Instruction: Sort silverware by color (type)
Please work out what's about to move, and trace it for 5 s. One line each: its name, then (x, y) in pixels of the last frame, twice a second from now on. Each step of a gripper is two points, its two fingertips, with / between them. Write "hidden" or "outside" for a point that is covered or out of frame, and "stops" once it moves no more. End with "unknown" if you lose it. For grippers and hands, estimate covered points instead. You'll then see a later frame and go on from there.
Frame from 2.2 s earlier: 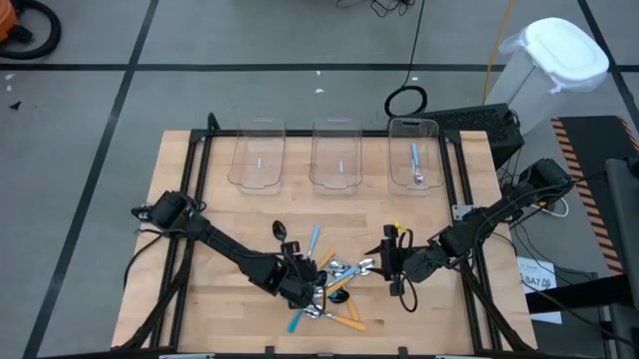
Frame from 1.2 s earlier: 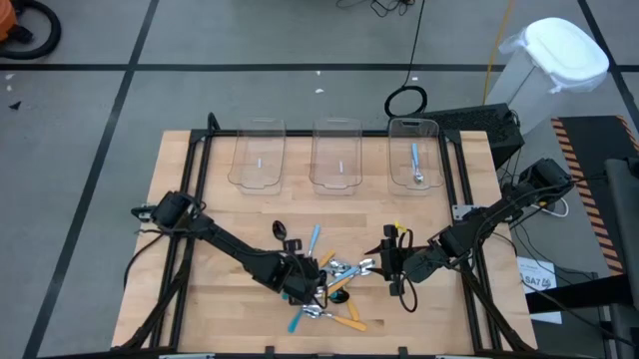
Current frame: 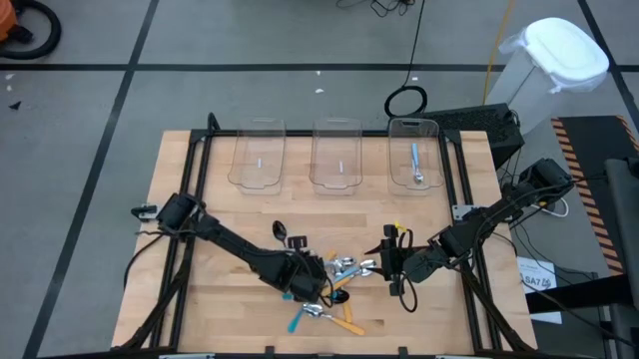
small light blue-handled spoon: (329, 266) (333, 264) (336, 254) (343, 252) (352, 257) (355, 260) (355, 262) (356, 263) (360, 263) (365, 265) (369, 263)
robot's left gripper: (313, 262)/(313, 266) (316, 257)/(316, 261) (317, 253)/(318, 257) (327, 257)/(328, 261) (335, 261)/(336, 265) (337, 263)/(339, 267) (337, 265)/(338, 269) (337, 266)/(338, 270) (343, 265)/(345, 276) (356, 264)/(358, 279) (362, 273)/(362, 290)
robot's right gripper: (366, 267)/(365, 254) (366, 267)/(365, 254) (363, 269)/(362, 255) (359, 262)/(358, 251) (353, 264)/(351, 254) (354, 263)/(352, 254) (354, 261)/(353, 255) (355, 260)/(354, 259) (357, 259)/(357, 258) (368, 262)/(368, 261) (374, 259)/(374, 258)

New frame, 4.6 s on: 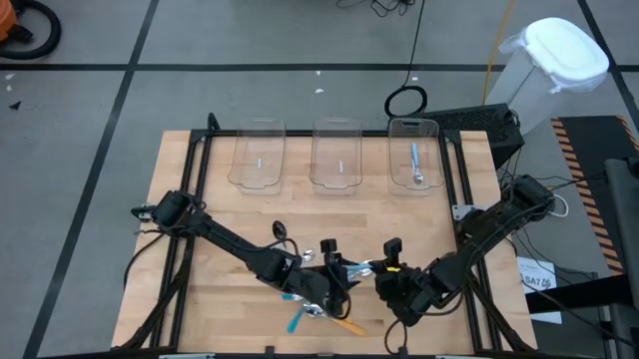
small light blue-handled spoon: (365, 266) (370, 262) (377, 268) (383, 273) (390, 280) (396, 287) (397, 285) (392, 282) (391, 281) (389, 280) (385, 273)
robot's left gripper: (359, 265)/(361, 281) (362, 273)/(362, 289) (364, 268)/(364, 285) (371, 276)/(371, 294) (371, 288)/(371, 308) (375, 288)/(375, 308) (378, 289)/(378, 305) (382, 282)/(382, 298) (386, 280)/(385, 297) (388, 282)/(387, 289) (388, 282)/(388, 283)
robot's right gripper: (370, 263)/(370, 262) (375, 260)/(375, 258) (380, 267)/(380, 266) (383, 274)/(383, 272) (389, 286)/(389, 284) (392, 291)/(391, 290) (390, 288)/(390, 286) (387, 283)/(387, 281) (386, 282)/(385, 280) (386, 282)/(385, 280) (382, 273)/(382, 270)

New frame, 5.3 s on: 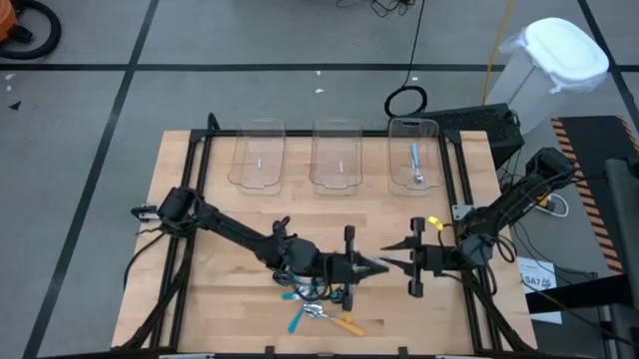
small light blue-handled spoon: (379, 263) (370, 260) (360, 257) (356, 255) (356, 255) (356, 255) (356, 255) (356, 255) (357, 255) stops
large light blue-handled spoon: hidden hidden (334, 280) (334, 279) (334, 274) (334, 271) (334, 270) stops
robot's left gripper: (389, 270)/(389, 270) (378, 253)/(378, 253) (342, 257)/(342, 257) (351, 241)/(351, 243) (355, 243)/(359, 255) (358, 246)/(361, 259) (360, 245)/(362, 257) (361, 246)/(364, 258) (358, 245)/(361, 257) (358, 247)/(360, 258) (361, 248)/(361, 250)

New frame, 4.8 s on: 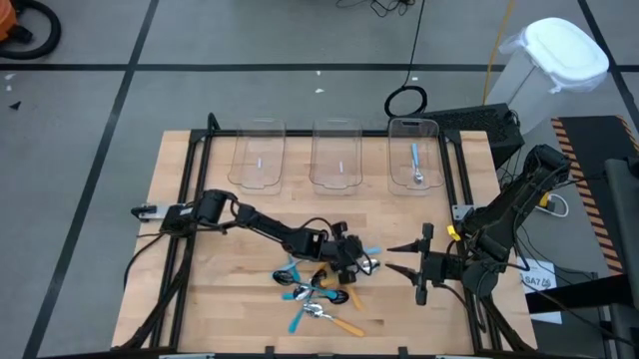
small light blue-handled spoon: (359, 254) (366, 256) (376, 261) (387, 269) (393, 275) (396, 278) (398, 285) (396, 296) stops
robot's left gripper: (359, 250)/(360, 253) (363, 247)/(363, 248) (376, 259)/(376, 260) (384, 270)/(384, 272) (393, 273)/(393, 275) (393, 275)/(393, 277) (395, 286)/(394, 288) (393, 297)/(392, 299) (392, 298)/(392, 299) (391, 299)/(391, 300) (396, 288)/(393, 297)
robot's right gripper: (386, 263)/(388, 250) (386, 263)/(388, 250) (391, 259)/(393, 246) (402, 276)/(401, 263) (411, 280)/(409, 267) (415, 284)/(413, 271) (414, 291)/(411, 276) (416, 304)/(412, 290) (413, 312)/(410, 301) (407, 306)/(405, 302) (403, 299)/(403, 297)

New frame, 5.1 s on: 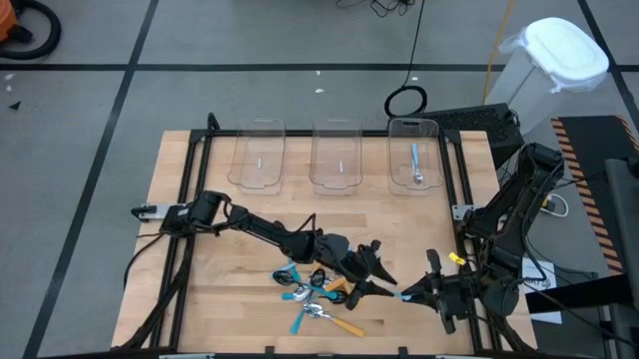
small light blue-handled spoon: (395, 294) (399, 282) (400, 264) (400, 245) (413, 201) (433, 169) (440, 146) (424, 136) (411, 134) (413, 138) (414, 146)
robot's left gripper: (397, 283)/(394, 294) (399, 271)/(397, 284) (398, 261)/(398, 274) (376, 254)/(376, 267) (366, 244)/(366, 256) (363, 235)/(364, 246) (370, 245)/(370, 257) (368, 259)/(368, 272) (363, 285)/(361, 298) stops
robot's right gripper: (403, 298)/(403, 295) (403, 282)/(403, 279) (404, 272)/(404, 269) (403, 253)/(403, 250) (418, 196)/(419, 193) (438, 160)/(438, 157) (441, 142)/(442, 139) (423, 126)/(424, 124) (403, 114)/(404, 112) (409, 115)/(410, 113) (409, 128)/(410, 127)

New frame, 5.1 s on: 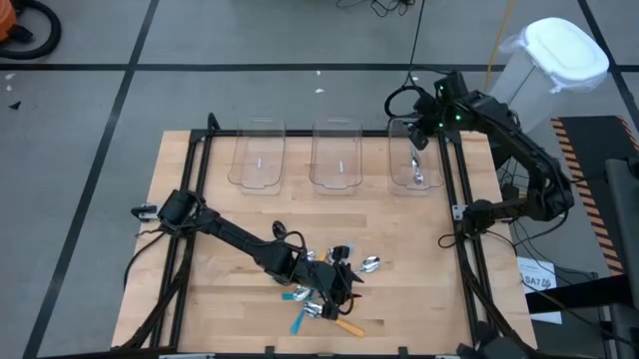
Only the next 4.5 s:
small light blue-handled spoon: (413, 148) (414, 152) (413, 153) (413, 153) (411, 155) (405, 158) (400, 161) stops
robot's right gripper: (409, 128)/(410, 126) (410, 135)/(412, 134) (410, 138)/(411, 137) (408, 141)/(410, 140) (409, 141)/(411, 138) (408, 141)/(411, 137) (405, 142)/(408, 139) (405, 158)/(408, 153) (398, 197)/(401, 191) (381, 223)/(383, 217)

